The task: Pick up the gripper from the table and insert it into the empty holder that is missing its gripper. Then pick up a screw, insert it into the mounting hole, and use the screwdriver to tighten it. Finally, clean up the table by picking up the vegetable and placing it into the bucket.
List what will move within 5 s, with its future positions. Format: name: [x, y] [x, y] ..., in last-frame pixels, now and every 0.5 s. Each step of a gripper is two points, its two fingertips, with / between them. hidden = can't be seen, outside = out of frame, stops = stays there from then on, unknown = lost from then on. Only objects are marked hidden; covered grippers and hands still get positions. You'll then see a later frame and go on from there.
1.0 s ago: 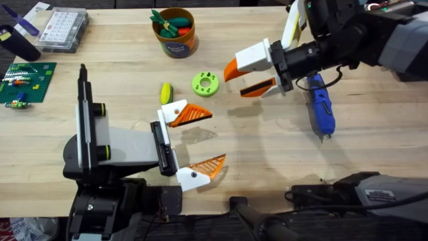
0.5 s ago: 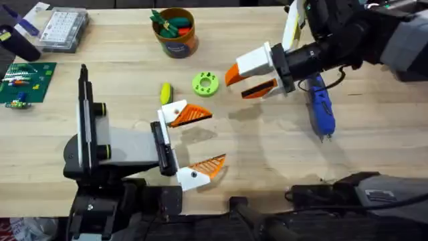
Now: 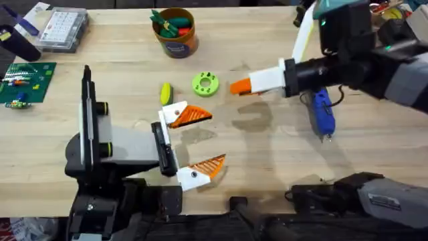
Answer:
orange gripper finger: [190, 116] [189, 115] [187, 112] stops
robot's left gripper: [211, 116]/[225, 155] [211, 116]/[225, 154] [208, 111]/[224, 149] [208, 111]/[224, 148] stops
robot's right gripper: [231, 90]/[239, 92] [231, 110]/[227, 107] [225, 120]/[220, 117] [221, 111]/[217, 109] [204, 114]/[207, 114] [201, 108]/[204, 109] [201, 109]/[201, 109] [200, 107]/[200, 107] [196, 104]/[196, 104] [195, 104]/[195, 104] [192, 107]/[194, 108]

